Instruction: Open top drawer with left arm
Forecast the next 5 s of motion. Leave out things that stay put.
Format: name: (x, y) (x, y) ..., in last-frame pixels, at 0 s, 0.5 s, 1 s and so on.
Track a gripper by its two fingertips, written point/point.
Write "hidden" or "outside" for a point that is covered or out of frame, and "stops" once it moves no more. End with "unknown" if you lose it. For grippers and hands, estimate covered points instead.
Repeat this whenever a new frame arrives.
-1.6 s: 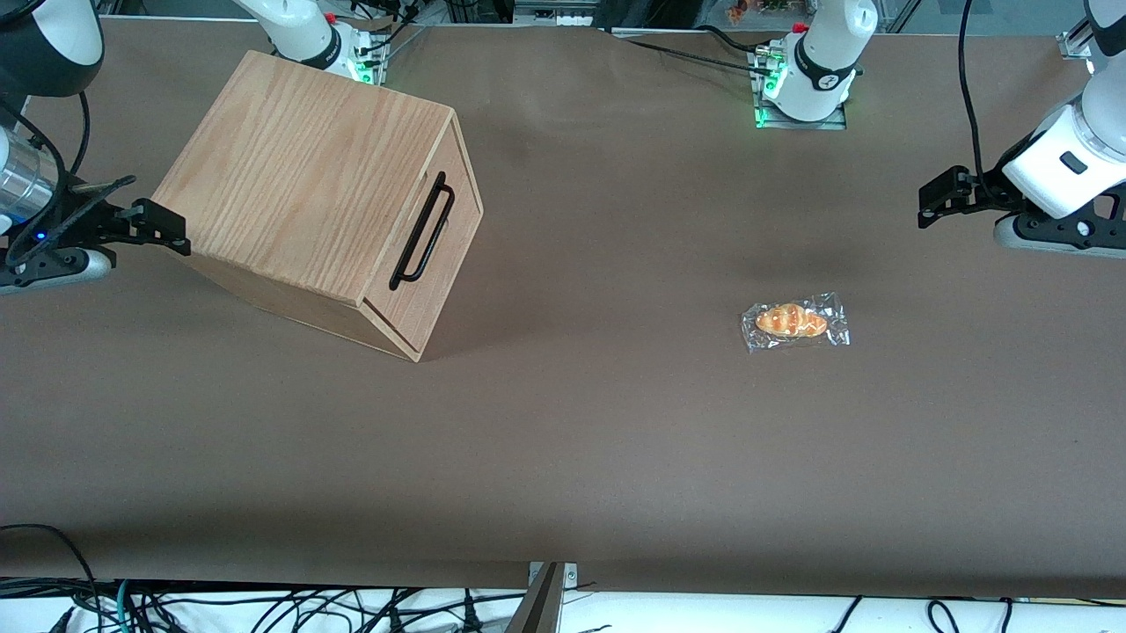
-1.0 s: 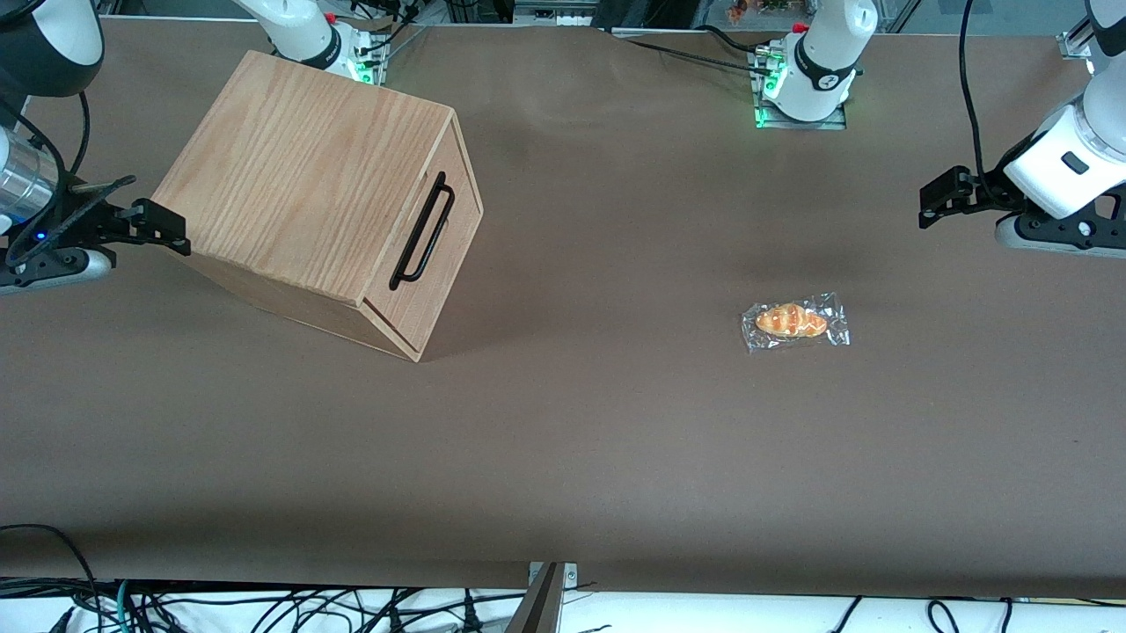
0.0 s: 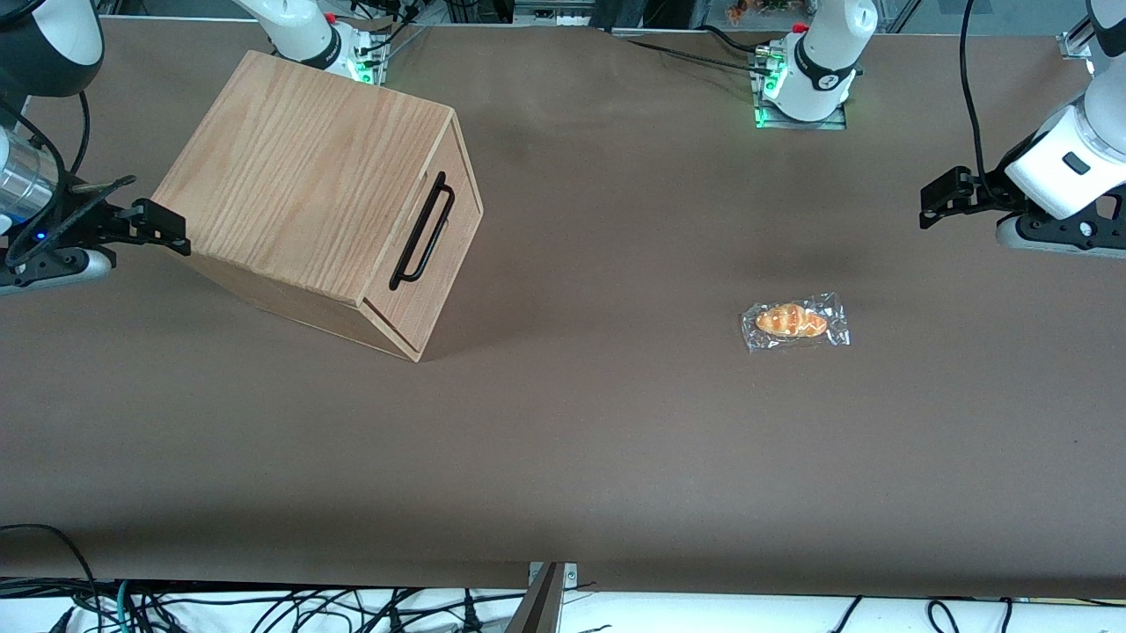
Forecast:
gripper: (924, 221)/(996, 228) (923, 221)/(995, 228) (836, 235)/(895, 248) (657, 228)/(706, 254) (510, 213)/(560, 237) (461, 214)/(512, 235) (444, 210)/(494, 232) (434, 203)/(483, 224) (435, 205)/(484, 226) (439, 211)/(488, 232) (441, 213)/(489, 235)

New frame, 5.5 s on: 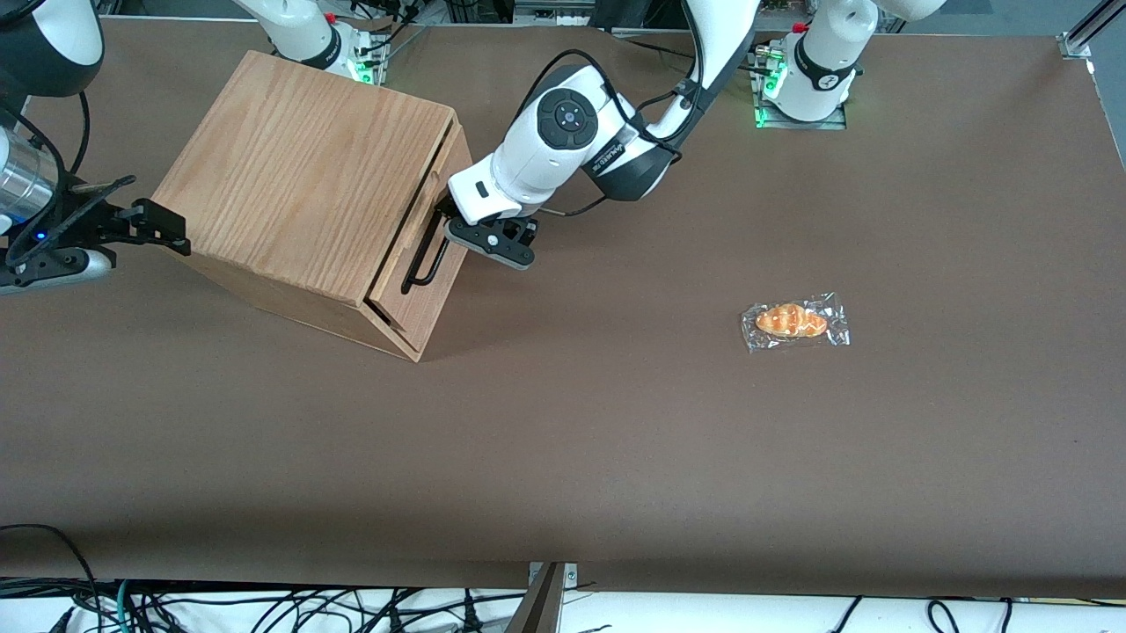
wooden top drawer with black handle: (345, 206) (368, 213) (387, 219) (401, 223) (407, 225) stops
gripper: (449, 224)/(497, 245) (466, 244)/(516, 263) (480, 256)/(530, 274) (492, 269)/(543, 285) (496, 270)/(546, 287) (500, 272)/(550, 289) (503, 268)/(553, 285) (511, 264)/(563, 281) (554, 283)/(608, 296) (659, 308)/(714, 312) (757, 329)/(810, 333)

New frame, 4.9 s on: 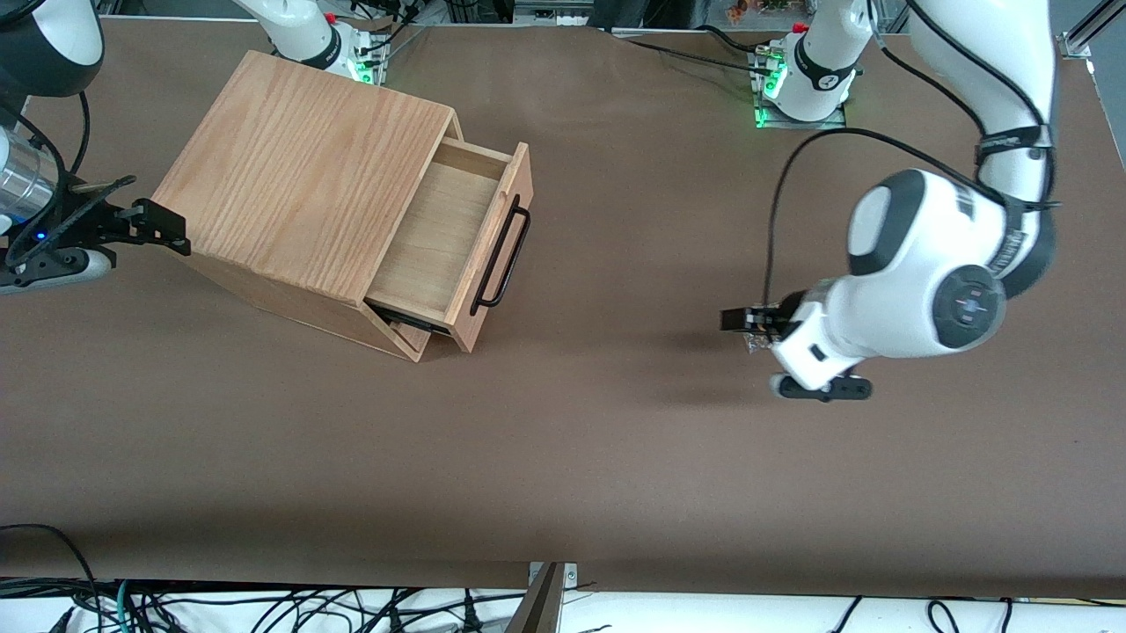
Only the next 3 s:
gripper: (724, 323)/(779, 326) (833, 340)/(886, 347) (913, 328)/(972, 341) (973, 254)/(1045, 269) (967, 210)/(1042, 228) (959, 212)/(1032, 230) (957, 214)/(1030, 232)

